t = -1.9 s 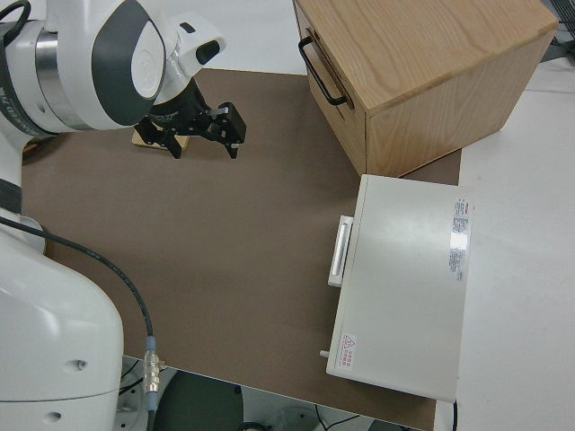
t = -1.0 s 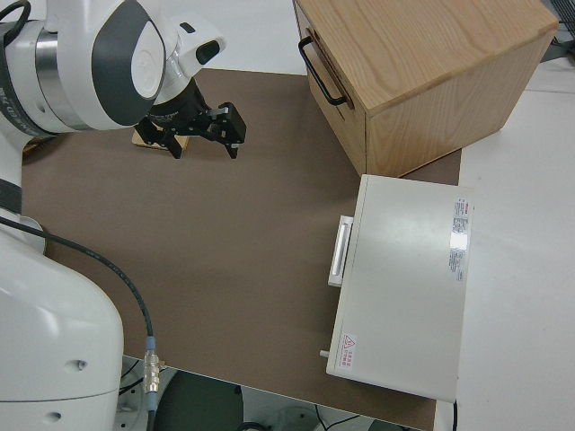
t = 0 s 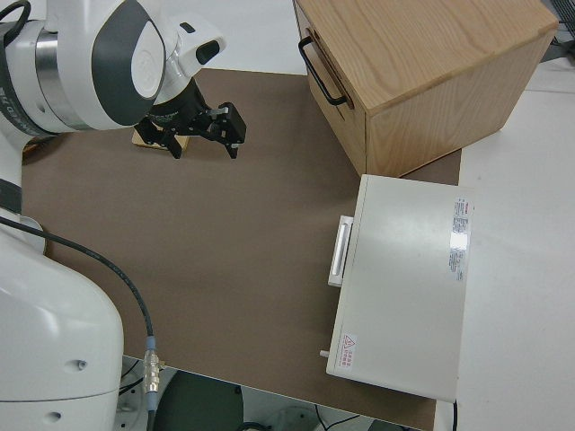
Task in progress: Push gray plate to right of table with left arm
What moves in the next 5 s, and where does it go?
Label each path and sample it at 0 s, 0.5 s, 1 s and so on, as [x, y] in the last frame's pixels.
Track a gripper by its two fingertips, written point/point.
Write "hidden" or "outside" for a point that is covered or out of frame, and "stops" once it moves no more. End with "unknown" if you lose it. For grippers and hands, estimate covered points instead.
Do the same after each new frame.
gray plate: [22, 242] [22, 242] [22, 242] [22, 242] [22, 242] [22, 242] [22, 242] [23, 242] [26, 239] [33, 237] [53, 237]
left gripper: outside outside outside outside outside outside outside outside outside [12, 233]/[11, 235] [29, 233]/[28, 235]

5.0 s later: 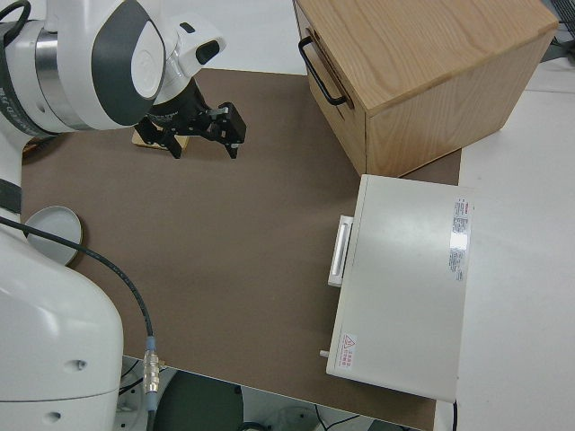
gray plate: [53, 237] [82, 239] [111, 241] [148, 243] [185, 246] [203, 248] [210, 250] stops
left gripper: [29, 233]/[28, 235] [57, 234]/[56, 237] [85, 235]/[84, 239] [121, 239]/[119, 243] [157, 243]/[155, 247] [177, 243]/[172, 248] [186, 242]/[177, 247] [168, 230]/[157, 234] [118, 207]/[109, 206] [68, 184]/[61, 177] outside

